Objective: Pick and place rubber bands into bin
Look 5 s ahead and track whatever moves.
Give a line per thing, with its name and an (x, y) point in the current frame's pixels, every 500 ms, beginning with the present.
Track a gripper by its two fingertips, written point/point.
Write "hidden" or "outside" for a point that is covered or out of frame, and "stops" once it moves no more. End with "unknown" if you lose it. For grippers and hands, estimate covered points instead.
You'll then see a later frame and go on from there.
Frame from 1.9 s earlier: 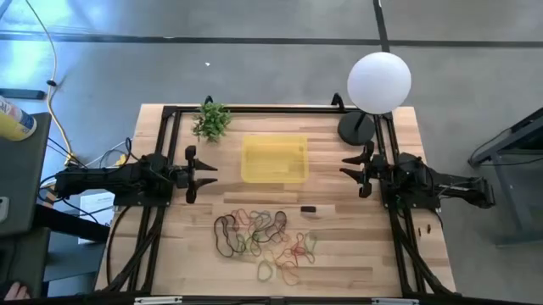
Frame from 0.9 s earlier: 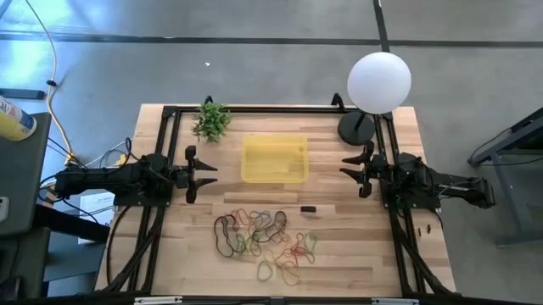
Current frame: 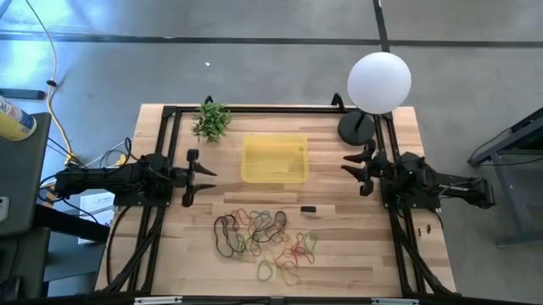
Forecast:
robot's left gripper: (218, 177)/(216, 186) (218, 172)/(217, 181) (218, 174)/(217, 183) (217, 173)/(216, 182) (242, 217)/(236, 225) (233, 227)/(229, 235) (229, 230)/(225, 237) (222, 229)/(217, 237) (222, 228)/(218, 236) stops
robot's right gripper: (342, 165)/(343, 158) (346, 156)/(346, 150) (330, 185)/(329, 177) (307, 185)/(308, 176) (307, 195)/(307, 187) (312, 208)/(313, 200) (314, 212)/(315, 203) (318, 212)/(318, 203) (316, 215)/(316, 207) (311, 218)/(311, 210) (309, 212)/(311, 204)

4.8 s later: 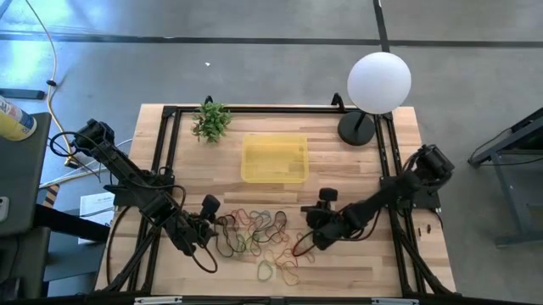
short wide black band: (308, 209) (308, 209) (308, 209) (307, 209) (302, 200) (288, 172) (285, 156) stops
robot's left gripper: (223, 226)/(219, 234) (224, 225)/(220, 233) (225, 224)/(220, 232) (225, 224)/(220, 232) (225, 223)/(221, 231) (226, 220)/(222, 228) (226, 220)/(222, 228) (226, 220)/(223, 228) stops
robot's right gripper: (309, 215)/(310, 207) (309, 210)/(311, 203) (310, 209)/(311, 202) (310, 204)/(310, 203) (306, 196)/(306, 196) (286, 162)/(286, 162) (288, 148)/(288, 148) (284, 153)/(286, 147) (281, 188)/(279, 179) (279, 219)/(277, 212) (280, 217)/(279, 210)

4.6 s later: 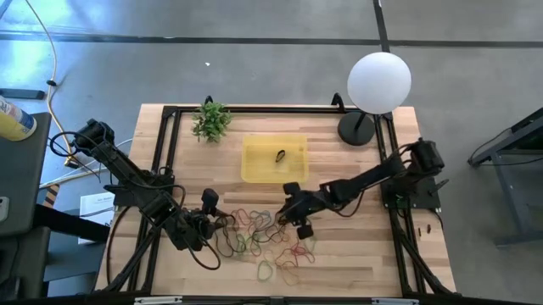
long black rubber band: (271, 228) (271, 228) (271, 228) (271, 228) (269, 224) (262, 211) (265, 159) (283, 160) (285, 166) hidden hidden
robot's right gripper: (280, 219)/(278, 212) (280, 217)/(279, 211) (281, 215)/(280, 209) (279, 210)/(279, 209) (268, 207)/(268, 207) (258, 174)/(258, 174) (272, 141)/(272, 141) (281, 148)/(281, 148) (278, 159)/(277, 150) (273, 177)/(271, 167) (276, 194)/(273, 183)

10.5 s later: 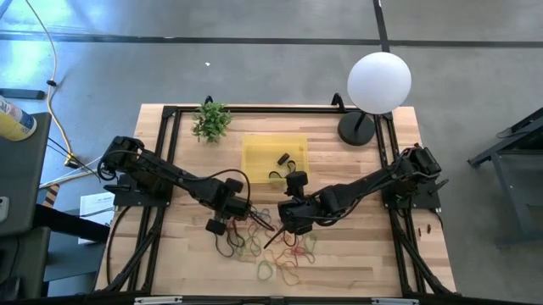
long black rubber band: (235, 230) (235, 231) (235, 231) (232, 229) (231, 228) (231, 222) (242, 198) (262, 168) (275, 152) stops
robot's left gripper: (231, 210)/(230, 211) (225, 215)/(225, 216) (228, 210)/(225, 217) (219, 208)/(217, 215) (219, 209)/(219, 209) (230, 200)/(230, 200) (244, 178)/(244, 178) (257, 150)/(257, 150) (273, 135)/(273, 135) (272, 143)/(272, 143) (281, 141)/(281, 141)
robot's right gripper: (286, 203)/(285, 193) (286, 202)/(285, 192) (285, 202)/(284, 191) (285, 203)/(283, 192) (285, 203)/(283, 192) (287, 201)/(285, 190) (296, 198)/(295, 188) (300, 208)/(300, 198) (304, 222)/(304, 212) (308, 205)/(312, 196) (325, 194)/(327, 182)

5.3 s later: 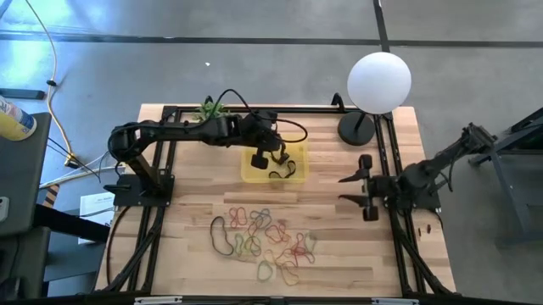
robot's left gripper: (281, 142)/(281, 142) (280, 148)/(280, 149) (280, 143)/(278, 154) (260, 182)/(254, 193) (233, 220)/(226, 229) (222, 211)/(218, 220) (223, 213)/(220, 221) (221, 214)/(218, 221) (221, 213)/(218, 221) (219, 216)/(219, 216) (222, 206)/(222, 206)

